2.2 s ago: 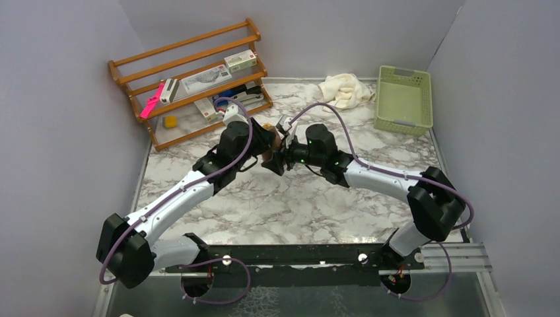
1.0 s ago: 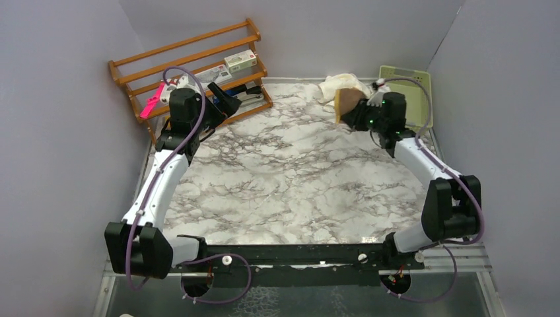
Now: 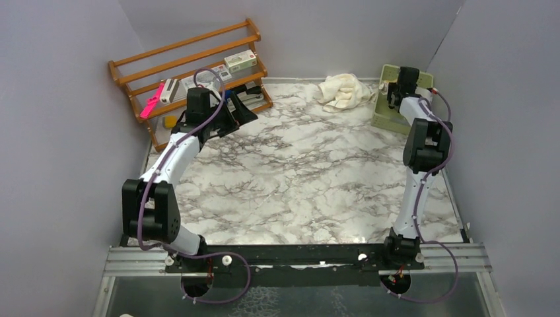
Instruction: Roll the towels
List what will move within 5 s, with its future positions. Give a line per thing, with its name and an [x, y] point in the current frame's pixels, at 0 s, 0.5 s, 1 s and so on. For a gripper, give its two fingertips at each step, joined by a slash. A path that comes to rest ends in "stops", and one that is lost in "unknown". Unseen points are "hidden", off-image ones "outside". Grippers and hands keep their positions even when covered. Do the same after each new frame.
cream white towel: [345, 91] [345, 91] [345, 91] [345, 91] [345, 91] [345, 91] [343, 91] [322, 113] [290, 150] [311, 173] [314, 175]
robot's left gripper: [239, 126]/[256, 116] [242, 126]/[259, 116] [241, 123]/[259, 115] [240, 126]/[257, 118] [239, 125]/[256, 118] [238, 129]/[256, 123] [235, 132]/[254, 127] [230, 131]/[250, 127] [229, 129]/[249, 126] [230, 148]/[250, 145] [246, 179]/[264, 176]
robot's right gripper: [391, 88]/[390, 91] [395, 82]/[395, 89] [398, 70]/[398, 91] [397, 66]/[398, 87] [359, 60]/[374, 75] [319, 87]/[339, 86] [328, 97]/[329, 97] [325, 67]/[326, 66] [309, 96]/[311, 95] [352, 122]/[353, 122] [353, 142]/[369, 155]

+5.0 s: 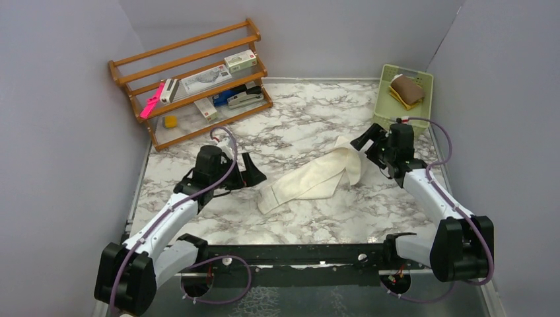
cream white towel: [314, 175] [314, 175] [314, 175] [313, 176] [312, 173] [313, 165] [313, 175] [313, 175] [308, 165] [293, 140] [291, 163]
robot's left gripper: [247, 180]/[266, 176] [255, 182]/[269, 179] [252, 187]/[267, 184] [273, 184]/[274, 184] [220, 122]/[220, 122] [203, 130]/[203, 130] [252, 185]/[271, 183] [272, 206]/[292, 206] [274, 199]/[274, 199] [210, 122]/[210, 121] [208, 144]/[208, 144]
robot's right gripper: [353, 142]/[370, 155] [353, 152]/[369, 163] [345, 160]/[364, 168] [348, 167]/[354, 169] [343, 125]/[344, 126] [355, 141]/[358, 142] [358, 153]/[367, 158] [352, 173]/[362, 178] [351, 172]/[352, 172] [372, 94]/[373, 95] [360, 119]/[361, 119]

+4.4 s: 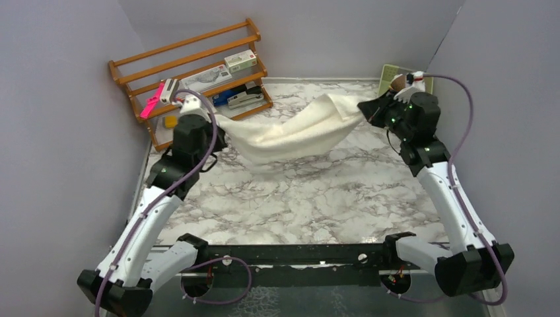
cream white towel: [293, 134] [291, 157] [289, 175] [286, 173] [286, 172] [287, 171] [290, 174] [293, 177] [293, 176] [293, 173] [296, 168]
robot's left gripper: [224, 132]/[225, 132] [198, 137]/[199, 137] [221, 159]/[222, 159] [210, 151]/[229, 146] [221, 179]/[237, 172] [224, 181]/[238, 173] [227, 190]/[239, 182] [225, 166]/[239, 157] [241, 164]/[241, 164] [244, 172]/[244, 172] [244, 170]/[244, 170]
robot's right gripper: [361, 104]/[362, 105] [369, 110]/[369, 111] [336, 127]/[346, 140] [335, 129]/[349, 138] [327, 152]/[340, 161] [330, 140]/[341, 151] [342, 156]/[354, 170] [332, 137]/[338, 141] [327, 158]/[328, 158] [327, 148]/[328, 149] [351, 108]/[351, 108]

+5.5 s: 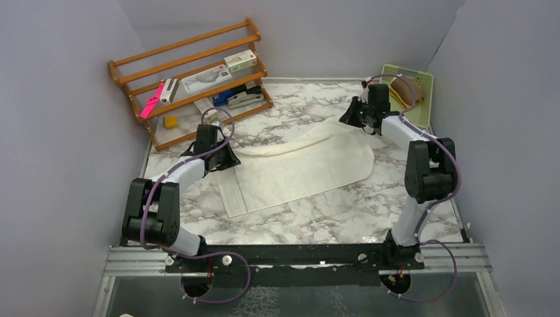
cream white towel: [296, 168] [294, 167] [291, 165] [291, 168] [291, 168] [291, 168] [291, 168] [290, 167] [287, 166] [280, 131] [280, 155]
robot's left gripper: [240, 162]/[240, 162] [240, 152]/[240, 152] [234, 142]/[234, 142] [235, 135]/[235, 135] [207, 136]/[223, 130] [206, 155]/[220, 150] [208, 152]/[220, 148] [212, 151]/[216, 149] [208, 145]/[208, 145] [187, 121]/[187, 121] [178, 140]/[178, 140]
robot's right gripper: [341, 120]/[342, 121] [339, 131]/[339, 132] [338, 125]/[339, 126] [346, 137]/[350, 139] [350, 117]/[364, 122] [344, 119]/[359, 122] [347, 125]/[361, 126] [350, 124]/[356, 124] [349, 124]/[350, 124] [364, 92]/[366, 92] [376, 110]/[378, 110]

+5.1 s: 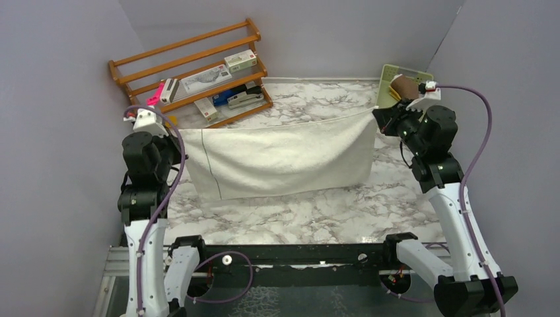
cream white towel: [280, 158] [288, 176] [290, 164] [289, 163] [286, 158] [283, 150] [283, 152] [284, 159] [285, 165] stops
robot's left gripper: [180, 139]/[180, 139] [207, 158]/[207, 158] [210, 141]/[211, 141] [208, 137]/[208, 137] [202, 136]/[202, 136] [198, 123]/[198, 123] [202, 134]/[202, 134] [207, 155]/[207, 155] [207, 160]/[207, 160] [199, 161]/[199, 161] [195, 165]/[203, 162]
robot's right gripper: [376, 110]/[377, 110] [356, 132]/[357, 132] [351, 112]/[352, 113] [353, 119]/[354, 120] [357, 114]/[358, 114] [352, 108]/[353, 108] [352, 118]/[353, 119] [355, 132]/[356, 132] [361, 138]/[362, 138] [365, 152]/[366, 153] [366, 154]/[373, 160]

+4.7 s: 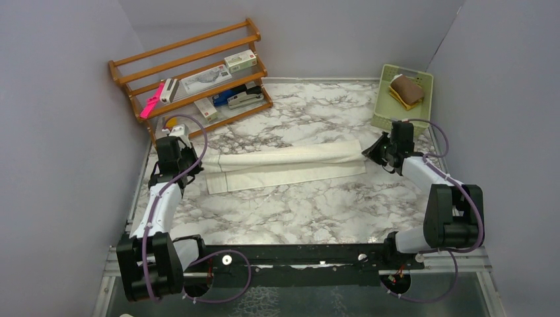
robot's left gripper: [199, 161]/[199, 161] [186, 162]/[207, 156] [208, 156]/[217, 151] [218, 166]/[225, 161] [213, 165]/[221, 158] [191, 156]/[203, 148] [200, 177]/[209, 169] [212, 178]/[219, 171] [218, 178]/[218, 177] [211, 175]/[211, 175] [199, 170]/[199, 170]
robot's right gripper: [365, 153]/[366, 153] [370, 148]/[378, 156] [344, 138]/[353, 142] [334, 150]/[341, 155] [336, 147]/[344, 153] [339, 134]/[349, 141] [338, 138]/[348, 145] [337, 138]/[347, 145] [322, 142]/[333, 146] [315, 148]/[326, 150] [315, 148]/[327, 151]

